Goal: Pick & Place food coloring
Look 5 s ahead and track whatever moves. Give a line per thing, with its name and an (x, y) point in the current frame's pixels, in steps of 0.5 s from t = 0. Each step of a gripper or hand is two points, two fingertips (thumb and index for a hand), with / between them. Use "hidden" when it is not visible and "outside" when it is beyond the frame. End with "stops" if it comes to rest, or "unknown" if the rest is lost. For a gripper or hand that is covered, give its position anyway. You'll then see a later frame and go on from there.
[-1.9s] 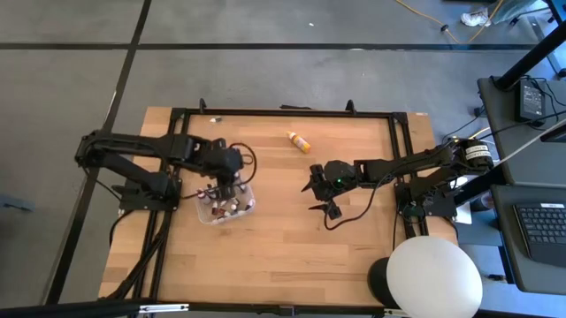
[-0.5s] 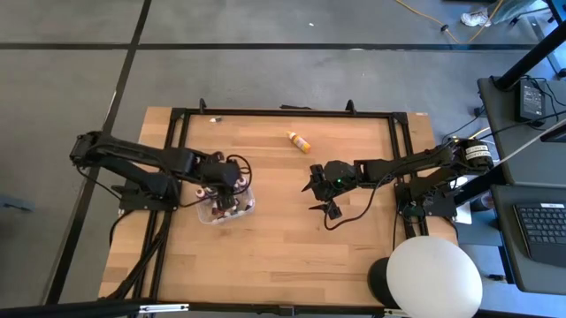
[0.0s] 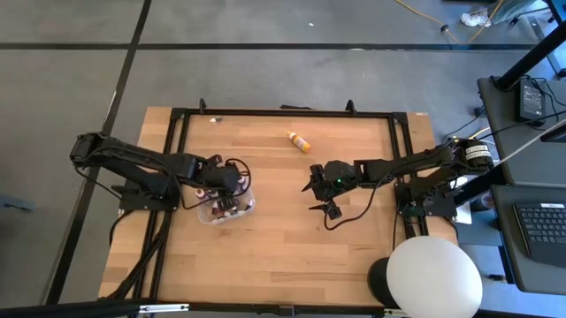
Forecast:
robot's left gripper: (234, 182)/(236, 188) (233, 181)/(235, 188) (233, 180)/(235, 188) (236, 173)/(239, 186) (225, 182)/(229, 195) (223, 190)/(227, 203) (223, 188)/(229, 199) (222, 189)/(228, 200) (225, 194)/(230, 205) (227, 195)/(231, 206) (229, 195)/(234, 207)

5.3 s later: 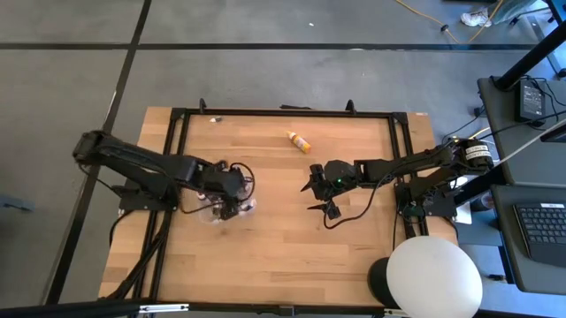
yellow food coloring bottle: (300, 142) (300, 142) (300, 142) (300, 142) (299, 142) (299, 142) (298, 142) (294, 141) (277, 174) (272, 188) (271, 188)
robot's left gripper: (238, 189)/(241, 202) (242, 162)/(243, 176) (234, 152)/(238, 165) (233, 151)/(238, 164) (233, 151)/(238, 164) (233, 151)/(238, 164) (233, 151)/(238, 164) (234, 152)/(238, 164) (240, 167)/(241, 180) (253, 172)/(254, 184) (261, 179)/(260, 192)
robot's right gripper: (307, 209)/(301, 192) (304, 215)/(296, 198) (294, 186)/(297, 168) (296, 152)/(302, 140) (298, 149)/(305, 137) (302, 151)/(308, 142) (302, 150)/(306, 144) (296, 150)/(299, 143) (283, 179)/(283, 170) (280, 194)/(279, 184) (279, 195)/(279, 185)

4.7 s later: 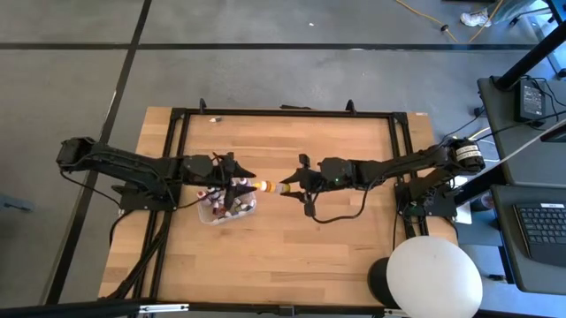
yellow food coloring bottle: (272, 187) (270, 188) (269, 189) (269, 189) (269, 189) (265, 188) (250, 186) hidden hidden hidden hidden
robot's left gripper: (256, 176)/(257, 188) (263, 180)/(262, 193) (264, 183)/(262, 196) (265, 181)/(263, 194) (264, 184)/(263, 191) (264, 184)/(263, 192) (244, 182)/(244, 189) (223, 190)/(224, 197) (223, 189)/(224, 196) (225, 190)/(226, 196) (227, 188)/(228, 194)
robot's right gripper: (280, 194)/(279, 185) (279, 195)/(279, 186) (278, 197)/(278, 188) (278, 197)/(278, 188) (278, 196)/(278, 187) (282, 200)/(281, 185) (302, 188)/(304, 171) stops

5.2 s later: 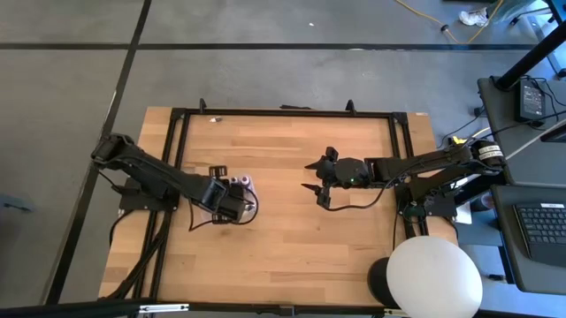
robot's left gripper: (227, 188)/(227, 195) (232, 197)/(231, 204) (229, 190)/(229, 197) (227, 191)/(228, 197) (224, 192)/(226, 199) (223, 187)/(226, 195) (224, 185)/(226, 192) (221, 180)/(224, 187) (221, 181)/(224, 190) (220, 181)/(223, 191) (215, 176)/(219, 186)

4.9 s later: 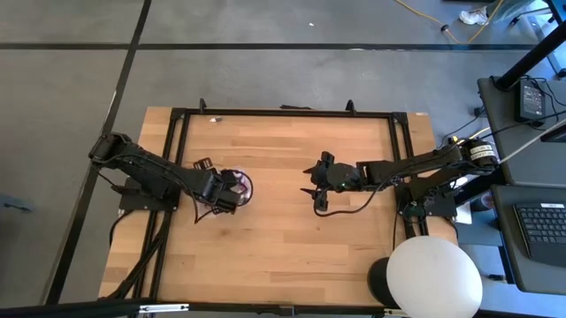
robot's left gripper: (215, 178)/(219, 187) (213, 178)/(216, 187) (212, 172)/(215, 182) (206, 144)/(212, 153) (197, 117)/(207, 122) (216, 103)/(223, 107) (219, 113)/(226, 116) (214, 118)/(222, 120) (212, 116)/(219, 119) (213, 117)/(220, 119) (214, 122)/(221, 125)

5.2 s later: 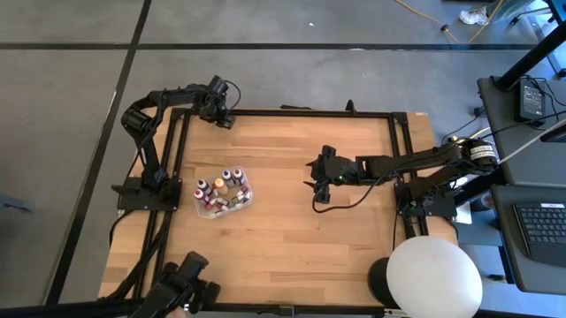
human hand: (191, 302)/(173, 296) (195, 293)/(174, 292) (197, 289)/(175, 289) (198, 288)/(176, 289) (201, 287)/(177, 288) (203, 288)/(178, 288) (204, 287)/(178, 287) (206, 287)/(179, 287) (208, 287)/(181, 288) (210, 291)/(184, 289) (213, 301)/(186, 291)
robot's left gripper: (215, 122)/(221, 125) (216, 117)/(223, 119) (217, 117)/(224, 119) (216, 117)/(224, 118) (213, 116)/(224, 118) (216, 117)/(229, 118) (219, 115)/(231, 116) stops

